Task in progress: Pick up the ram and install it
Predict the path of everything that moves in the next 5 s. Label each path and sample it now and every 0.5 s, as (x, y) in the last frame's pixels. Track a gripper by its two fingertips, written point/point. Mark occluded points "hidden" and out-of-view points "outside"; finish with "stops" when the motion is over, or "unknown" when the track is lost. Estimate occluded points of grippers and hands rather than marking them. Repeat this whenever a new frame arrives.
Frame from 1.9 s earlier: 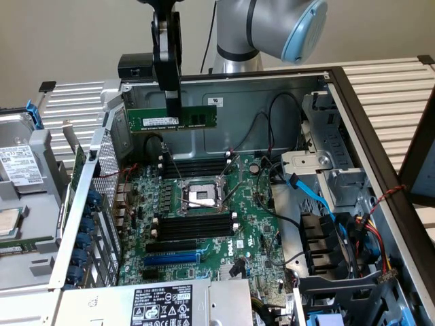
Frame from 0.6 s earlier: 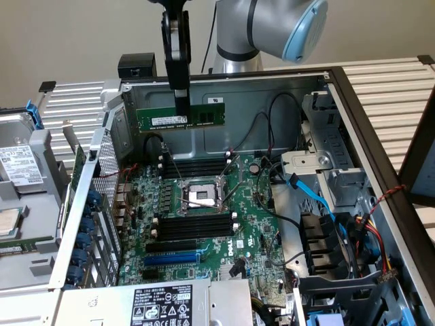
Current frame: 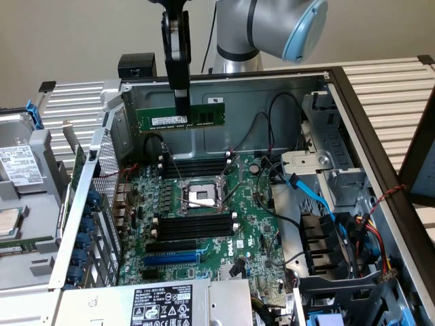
green RAM stick: (181, 117) (181, 117) (181, 122) (182, 128) (183, 135) (183, 141) (184, 147) (184, 152) (184, 158) (185, 164) (186, 168)
black robot gripper: (183, 116)/(184, 113) (183, 116)/(184, 113) (183, 120)/(184, 117) (184, 127)/(185, 124) (185, 133)/(185, 130) (185, 139)/(186, 136) (186, 145)/(186, 142) (186, 150)/(187, 148) (186, 156)/(187, 153) (187, 162)/(188, 159) (188, 167)/(189, 164)

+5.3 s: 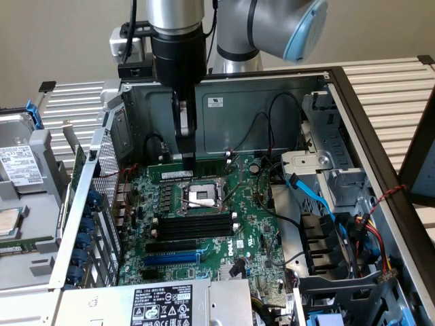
green RAM stick: (188, 171) (189, 176) (190, 181) (190, 182) (190, 186) (190, 192) (190, 197) (191, 201) (191, 206) (192, 209) (193, 211)
black robot gripper: (190, 170)/(190, 167) (191, 175)/(191, 173) (191, 180)/(192, 177) (191, 182)/(192, 179) (191, 185)/(192, 183) (192, 192)/(192, 189) (192, 197)/(193, 194) (192, 201)/(193, 198) (192, 206)/(193, 203) (193, 208)/(194, 206) (193, 210)/(194, 207)

